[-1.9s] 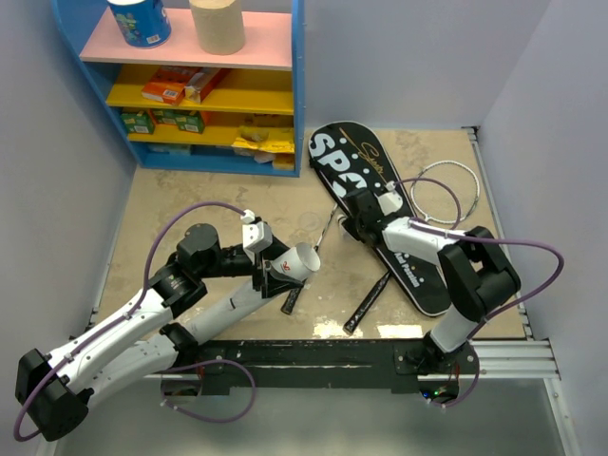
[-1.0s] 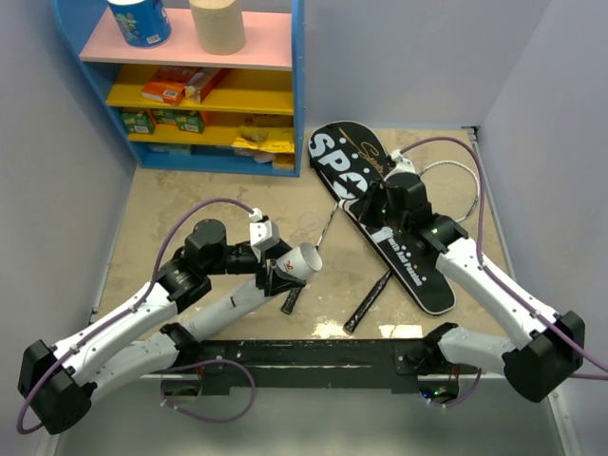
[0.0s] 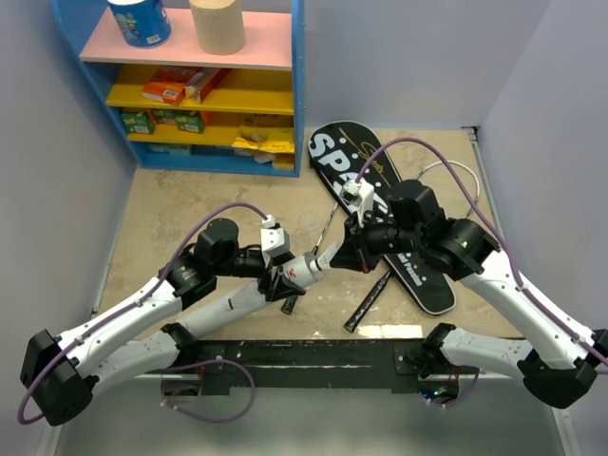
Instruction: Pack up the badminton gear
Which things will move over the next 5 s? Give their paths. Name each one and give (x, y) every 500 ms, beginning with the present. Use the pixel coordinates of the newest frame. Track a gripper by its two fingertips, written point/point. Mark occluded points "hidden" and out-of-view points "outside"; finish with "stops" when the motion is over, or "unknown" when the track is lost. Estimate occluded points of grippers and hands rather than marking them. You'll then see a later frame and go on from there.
white shuttlecock: (325, 259) (317, 261) (312, 262) hidden hidden hidden hidden hidden hidden hidden hidden
robot's right gripper: (331, 261)/(331, 261) (321, 268)/(321, 268) (301, 276)/(301, 276) (288, 284)/(290, 282) (297, 273)/(304, 266) (331, 230)/(348, 226) (340, 231)/(361, 230) (322, 221)/(339, 219) (305, 217)/(319, 214) (294, 228)/(307, 224) (300, 224)/(303, 224)

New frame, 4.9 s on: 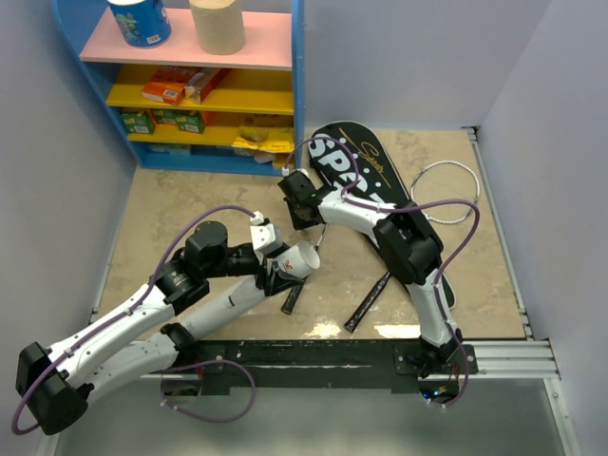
clear plastic tube lid: hidden hidden hidden (340, 213) (331, 234) (315, 253) (310, 259) (309, 261) stops
robot's right gripper: (300, 225)/(304, 223) (302, 223)/(302, 223) (306, 199)/(306, 199) (335, 206)/(335, 206) (329, 244)/(329, 244) (318, 259)/(318, 259) (309, 260)/(309, 260) (306, 265)/(306, 265) (305, 267)/(305, 267) (300, 275)/(301, 270) (290, 271)/(294, 264)

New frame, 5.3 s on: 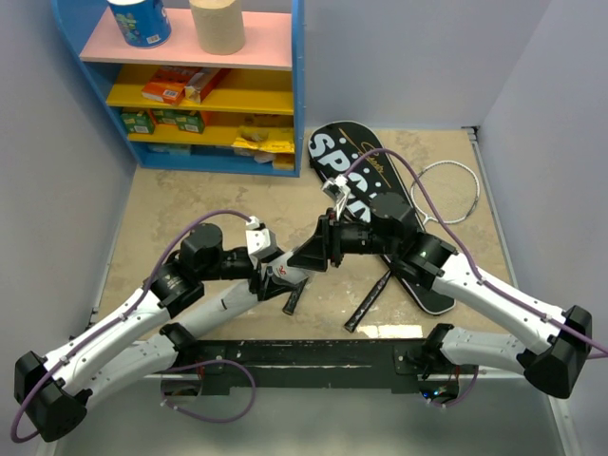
white shuttlecock tube: (243, 295) (244, 295) (245, 295) (246, 295) (243, 294) (240, 292) (224, 269) (198, 252) (179, 254) (169, 259) (173, 264)
robot's left gripper: (294, 261)/(298, 286) (293, 261)/(298, 286) (296, 262)/(300, 288) (300, 260)/(302, 287) (297, 262)/(301, 288) (289, 255)/(296, 280) (267, 203)/(286, 222) (217, 186)/(238, 199) (164, 208)/(186, 214) (140, 210)/(169, 216) (177, 173)/(210, 181)
robot's right gripper: (286, 264)/(292, 257) (291, 257)/(298, 252) (298, 259)/(305, 253) (307, 259)/(313, 255) (305, 259)/(305, 259) (301, 268)/(301, 268) (344, 223)/(344, 223) (362, 244)/(362, 244) (354, 259)/(354, 259) (358, 268)/(358, 268) (359, 266)/(360, 266)

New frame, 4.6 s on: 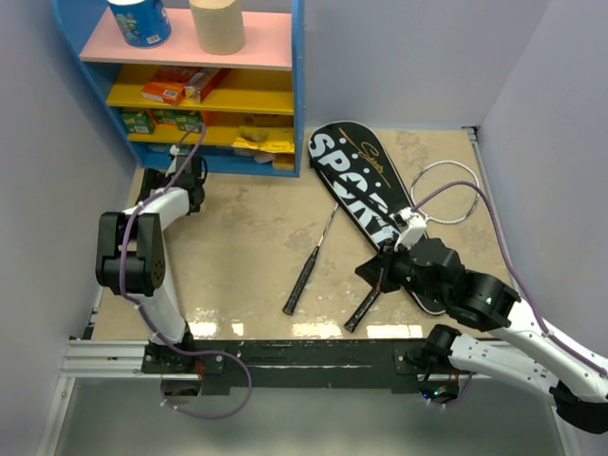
black SPORT racket bag: (377, 210) (377, 210) (377, 210) (377, 210) (377, 210) (379, 208) (380, 202) (381, 184) (375, 165) (353, 185) (331, 205)
robot's left gripper: (136, 203)/(166, 209) (211, 170)/(243, 181) (252, 215)/(275, 231) (256, 231)/(277, 247) (257, 231)/(278, 248) (258, 232)/(278, 248) (257, 232)/(278, 248) (256, 232)/(277, 248) (256, 231)/(277, 248) (253, 229)/(275, 246) (243, 224)/(268, 239)
robot's right gripper: (356, 269)/(356, 269) (355, 260)/(366, 259) (364, 224)/(388, 226) (368, 239)/(388, 235) (360, 244)/(376, 237) (376, 241)/(389, 234) (386, 235)/(386, 235) (388, 186)/(388, 186) (390, 174)/(390, 174) (358, 190)/(359, 191) (313, 215)/(313, 216)

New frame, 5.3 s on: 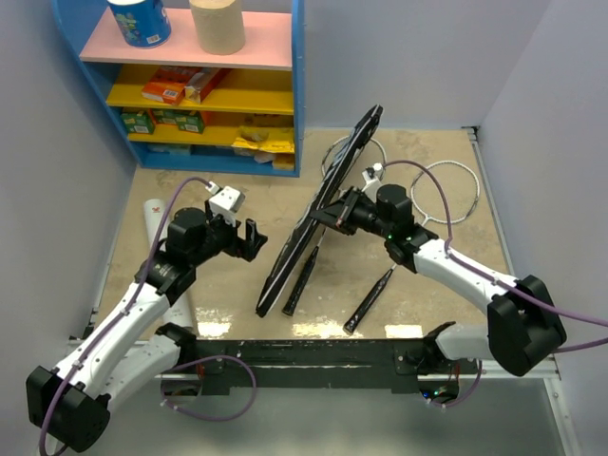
black SPORT racket bag: (320, 208) (327, 223) (327, 224) (327, 224) (327, 224) (327, 224) (330, 222) (355, 236) (361, 238) (365, 239) (370, 240)
robot's left gripper: (241, 223)/(266, 237) (260, 229)/(282, 244) (309, 267)/(330, 289) (306, 264)/(323, 281) (309, 266)/(321, 279) (307, 267)/(318, 277) (316, 269)/(316, 269) (328, 278)/(328, 278) (330, 279)/(330, 279) (334, 277)/(334, 277) (338, 278)/(338, 278)
robot's right gripper: (312, 215)/(313, 216) (329, 239)/(346, 247) (355, 247)/(375, 252) (360, 258)/(380, 263) (361, 262)/(380, 267) (361, 265)/(380, 270) (361, 267)/(379, 272) (353, 260)/(370, 265) (353, 261)/(369, 266) (354, 269)/(370, 274) (355, 273)/(371, 279)

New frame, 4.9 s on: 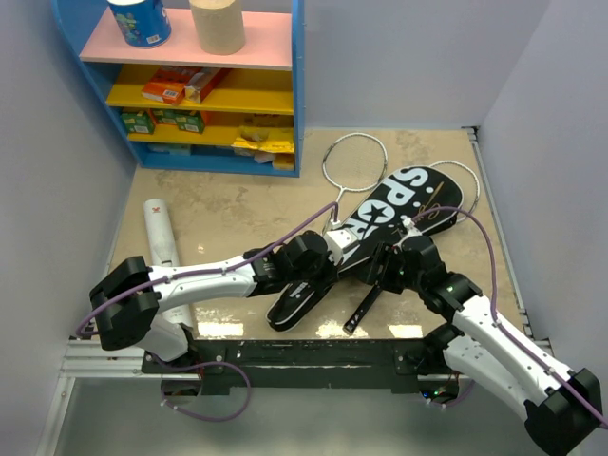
robot's left gripper: (337, 278)/(338, 278) (340, 279)/(340, 279) (342, 280)/(342, 281) (343, 281)/(343, 282) (345, 285)/(345, 285) (347, 287)/(347, 287) (339, 283)/(349, 299) (331, 285)/(341, 301) (332, 290)/(341, 304) (335, 297)/(338, 302) (333, 297)/(340, 308)
robot's right gripper: (354, 274)/(370, 279) (355, 269)/(370, 276) (356, 270)/(371, 277) (356, 270)/(372, 278) (356, 265)/(372, 272) (356, 264)/(370, 272) (363, 267)/(363, 268) stops

